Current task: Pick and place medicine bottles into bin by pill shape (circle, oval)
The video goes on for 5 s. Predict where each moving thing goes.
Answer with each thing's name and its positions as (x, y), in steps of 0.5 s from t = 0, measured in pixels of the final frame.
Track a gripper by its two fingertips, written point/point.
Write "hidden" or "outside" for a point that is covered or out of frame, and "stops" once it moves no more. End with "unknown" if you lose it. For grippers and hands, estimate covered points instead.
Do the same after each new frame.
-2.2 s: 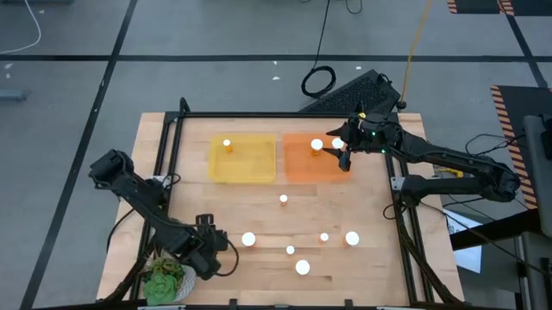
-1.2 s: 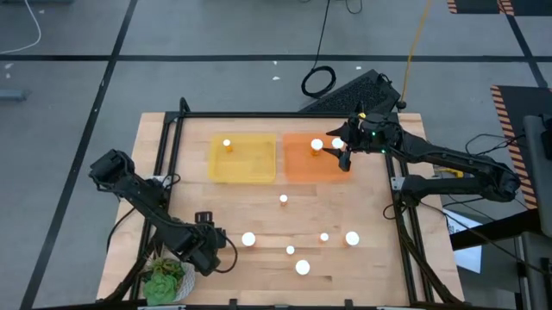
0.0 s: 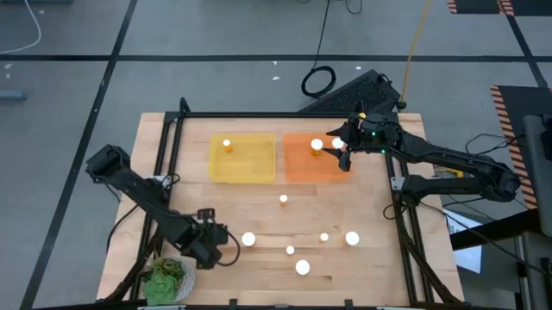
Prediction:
robot's left gripper: (218, 235)/(218, 243) (231, 206)/(231, 214) (248, 167)/(248, 175) (246, 138)/(247, 146) (243, 140)/(245, 146) (241, 140)/(242, 146) (242, 137)/(244, 146) (244, 134)/(247, 144) (255, 155)/(257, 166) (270, 173)/(271, 185) (283, 185)/(283, 197)
robot's right gripper: (323, 147)/(326, 133) (323, 148)/(327, 134) (324, 152)/(328, 138) (325, 156)/(328, 142) (325, 156)/(328, 142) (325, 156)/(328, 142) (325, 156)/(328, 142) (325, 156)/(328, 142) (321, 177)/(321, 162) (322, 197)/(321, 182) (326, 204)/(325, 189)

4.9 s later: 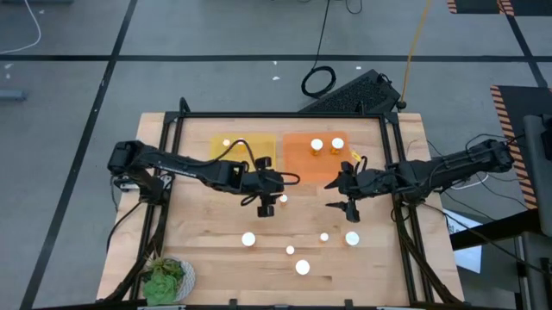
robot's left gripper: (281, 182)/(282, 194) (287, 189)/(287, 205) (285, 190)/(285, 204) (285, 194)/(284, 204) (284, 198)/(283, 204) (279, 186)/(278, 193) (267, 152)/(268, 160) (261, 137)/(262, 144) (261, 143)/(262, 149) (258, 140)/(260, 145) (256, 138)/(260, 146)

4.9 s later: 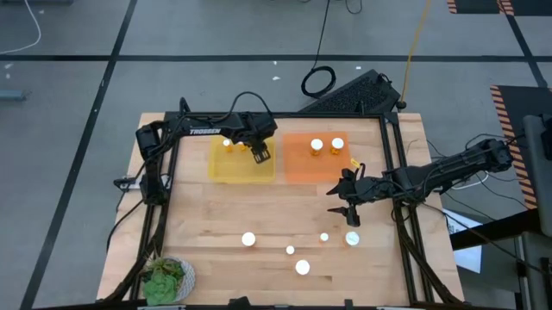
large amber pill bottle: (351, 239) (351, 239) (351, 239) hidden hidden hidden hidden hidden hidden hidden (309, 171)
robot's left gripper: (256, 138)/(260, 146) (257, 137)/(261, 146) (257, 132)/(262, 141) (254, 151)/(257, 162) (253, 153)/(256, 164) stops
robot's right gripper: (328, 210)/(327, 195) (328, 210)/(327, 195) (328, 211)/(327, 196) (338, 229)/(335, 213) (347, 244)/(344, 225) (349, 249)/(347, 228) (351, 250)/(349, 231) (351, 247)/(349, 231) (347, 239)/(345, 226) (329, 213)/(328, 200) (306, 168)/(307, 156)

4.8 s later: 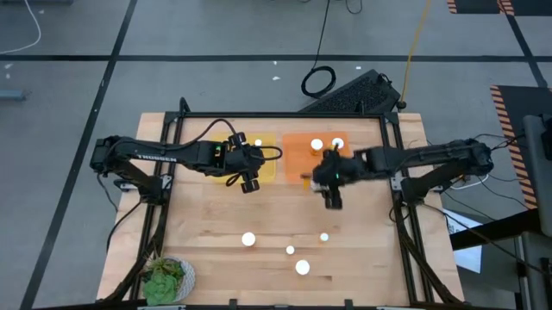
large amber pill bottle: (317, 186) (301, 153) (297, 145) (298, 144) (298, 146) stops
robot's left gripper: (257, 154)/(260, 166) (248, 154)/(251, 166) (235, 149)/(239, 160) (233, 146)/(238, 157) (235, 146)/(240, 157) (236, 146)/(241, 157) (236, 146)/(241, 157) (237, 152)/(242, 163) (246, 173)/(249, 185) (251, 203)/(253, 216) (280, 231)/(278, 248)
robot's right gripper: (314, 190)/(314, 177) (298, 155)/(301, 144) (294, 149)/(297, 139) (296, 146)/(300, 137) (295, 148)/(299, 139) (295, 150)/(299, 141) (292, 148)/(296, 137) (299, 156)/(301, 143) (315, 187)/(314, 171) (322, 206)/(321, 190) (321, 209)/(320, 193)

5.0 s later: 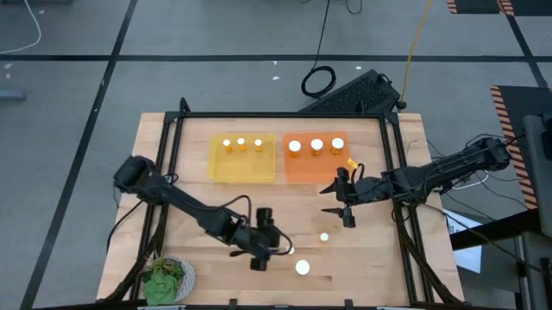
small amber pill bottle: (290, 251) (290, 251) hidden hidden hidden hidden hidden hidden hidden (238, 162) (237, 163)
robot's left gripper: (281, 232)/(279, 249) (289, 240)/(286, 257) (293, 239)/(290, 256) (294, 241)/(290, 257) (293, 245)/(291, 254) (287, 234)/(285, 242) (266, 190)/(266, 198) (245, 156)/(247, 163) (240, 153)/(243, 159) (238, 155)/(241, 161) (236, 158)/(239, 164)

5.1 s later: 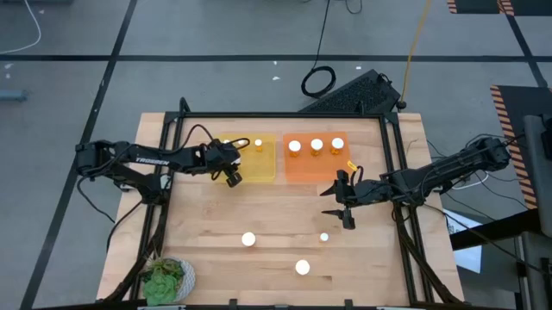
robot's right gripper: (322, 211)/(320, 196) (322, 211)/(320, 196) (322, 211)/(320, 196) (321, 211)/(320, 195) (310, 210)/(309, 194) (274, 223)/(274, 206) (253, 243)/(251, 226) (248, 249)/(245, 228) (249, 249)/(246, 230) stops

